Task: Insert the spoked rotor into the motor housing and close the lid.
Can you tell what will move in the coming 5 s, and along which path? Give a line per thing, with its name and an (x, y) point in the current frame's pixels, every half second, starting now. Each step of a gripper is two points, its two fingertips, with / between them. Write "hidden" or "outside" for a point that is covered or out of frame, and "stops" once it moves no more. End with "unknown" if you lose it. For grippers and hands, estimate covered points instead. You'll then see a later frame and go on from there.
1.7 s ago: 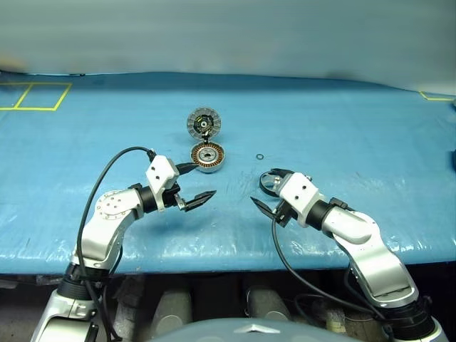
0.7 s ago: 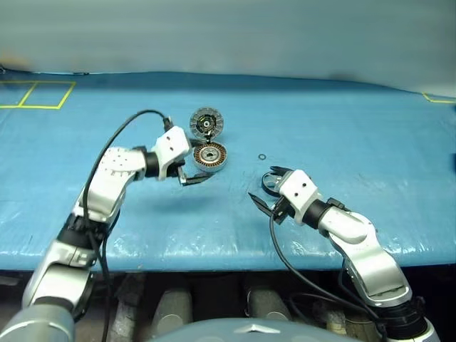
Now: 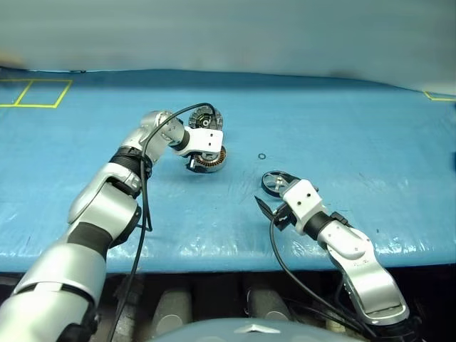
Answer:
round gray motor lid: (206, 123) (209, 123) (213, 122) (199, 123) stops
left gripper: (209, 153)/(207, 172) (211, 153)/(208, 170) (213, 152)/(208, 168) (211, 154)/(209, 168) (209, 153)/(208, 170) (207, 152)/(207, 172) (204, 146)/(201, 167) (204, 143)/(201, 166) (208, 150)/(206, 172) (210, 152)/(211, 173) (211, 154)/(211, 173)
right gripper: (279, 173)/(254, 195) (282, 175)/(257, 197) (286, 177)/(260, 198) (285, 177)/(259, 198) (284, 179)/(258, 198) (283, 181)/(257, 201) (282, 187)/(255, 206) (283, 189)/(255, 207) (283, 189)/(255, 208) (285, 191)/(256, 209) (286, 193)/(257, 211)

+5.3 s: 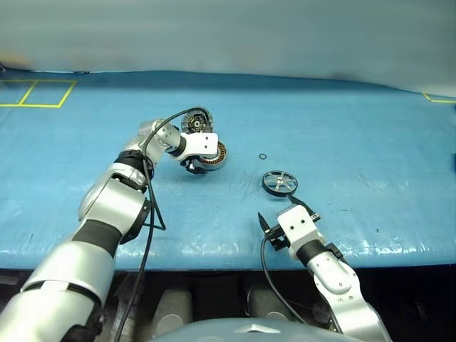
motor housing with copper coils: (210, 155) (209, 155) (208, 158) (212, 183) (224, 201) (220, 190) (220, 190) (219, 189) (219, 189) (217, 189) (215, 190)
round gray motor lid: (197, 123) (195, 123) (195, 127) (214, 147) (228, 162) (222, 152) (220, 152) (219, 152) (218, 152) (216, 152) (213, 153)
left gripper: (209, 153)/(207, 172) (209, 155)/(208, 171) (209, 158)/(207, 171) (208, 181)/(198, 194) (219, 199)/(209, 213) (217, 189)/(207, 204) (219, 187)/(207, 207) (226, 163)/(223, 191) (206, 160)/(216, 182) (202, 166)/(215, 186) (200, 173)/(214, 194)
right gripper: (287, 194)/(258, 212) (288, 196)/(259, 212) (289, 195)/(259, 212) (286, 192)/(257, 209) (284, 192)/(256, 212) (283, 191)/(256, 210) (283, 190)/(255, 209) (282, 189)/(254, 208) (283, 143)/(254, 162) (276, 130)/(252, 146) (267, 141)/(249, 155)

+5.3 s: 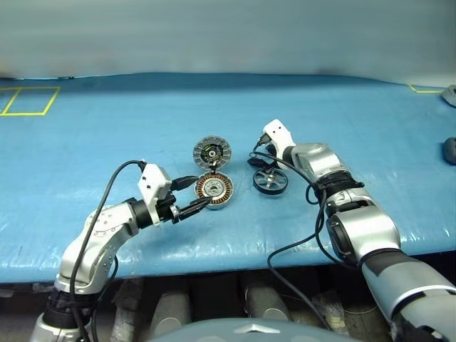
small black ring washer: (253, 155) (251, 155) (251, 156) (246, 163) (240, 173) (223, 180) (216, 184) (215, 187) stops
left gripper: (199, 177)/(213, 198) (199, 181)/(212, 202) (199, 182)/(212, 203) (193, 182)/(206, 202) (185, 183)/(198, 201) (178, 184)/(192, 201) (178, 187)/(192, 204) (179, 189)/(192, 206) (180, 188)/(192, 206) (181, 188)/(194, 205) (186, 185)/(198, 203)
right gripper: (262, 148)/(247, 161) (260, 148)/(243, 161) (254, 153)/(247, 158) (248, 160)/(243, 165) (242, 168)/(237, 175) (225, 175)/(220, 183) (218, 179)/(213, 187) (216, 183)/(212, 189) (220, 181)/(211, 191) (213, 171)/(208, 178) (218, 176)/(215, 180)

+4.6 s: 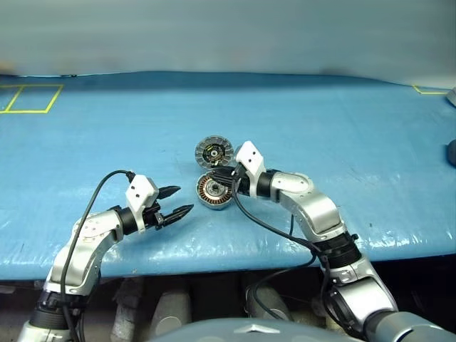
right gripper: (212, 168)/(208, 175) (219, 178)/(217, 181) (213, 182)/(211, 185) (211, 180)/(209, 183) (208, 178)/(206, 181) (207, 181)/(205, 183) (206, 179)/(204, 182) (204, 172)/(202, 175) (208, 178)/(206, 181) (212, 185)/(210, 187) (244, 167)/(238, 180)

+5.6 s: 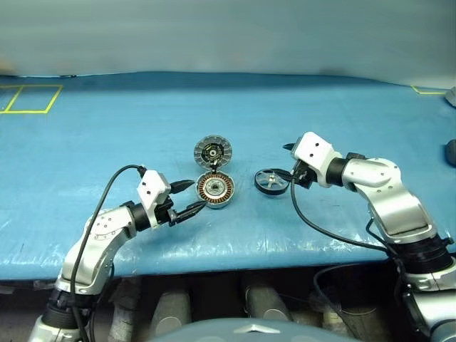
spoked rotor with black rim: (272, 182) (273, 180) (274, 177) (275, 177) (274, 179) (270, 182) (236, 182) (221, 182) stops
left gripper: (195, 182)/(207, 202) (206, 184)/(218, 206) (217, 187)/(228, 210) (221, 188)/(232, 212) (219, 189)/(230, 212) (212, 186)/(223, 209) (186, 177)/(201, 197) (179, 175)/(194, 192) (179, 176)/(195, 193) (182, 177)/(197, 194) (183, 176)/(198, 194)
right gripper: (282, 147)/(271, 171) (279, 155)/(273, 173) (277, 159)/(273, 173) (277, 167)/(275, 180) (275, 170)/(274, 183) (273, 173)/(271, 186) (241, 174)/(238, 188) (224, 173)/(222, 189) (225, 171)/(224, 187) (227, 171)/(226, 188) (229, 172)/(227, 189)

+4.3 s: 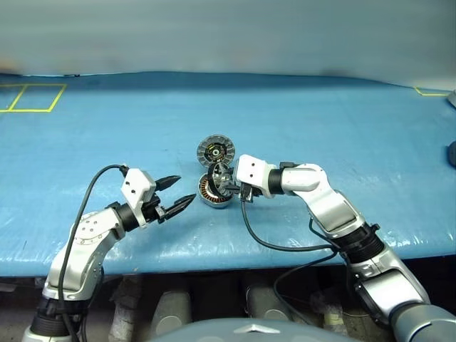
spoked rotor with black rim: (222, 180) (223, 181) (221, 182) (218, 184) (216, 186) stops
left gripper: (181, 177)/(197, 194) (183, 176)/(198, 194) (184, 177)/(198, 195) (185, 179)/(199, 197) (186, 183)/(200, 200) (184, 189)/(199, 205) (184, 188)/(199, 204) (184, 186)/(198, 202) (181, 183)/(196, 198) (177, 183)/(194, 196) (175, 185)/(191, 198)
right gripper: (226, 171)/(225, 187) (228, 172)/(227, 188) (225, 172)/(223, 186) (219, 174)/(217, 182) (214, 175)/(212, 177) (212, 179)/(210, 181) (211, 169)/(208, 171) (210, 179)/(208, 182) (236, 167)/(233, 170) (243, 148)/(240, 151) (218, 140)/(216, 143)

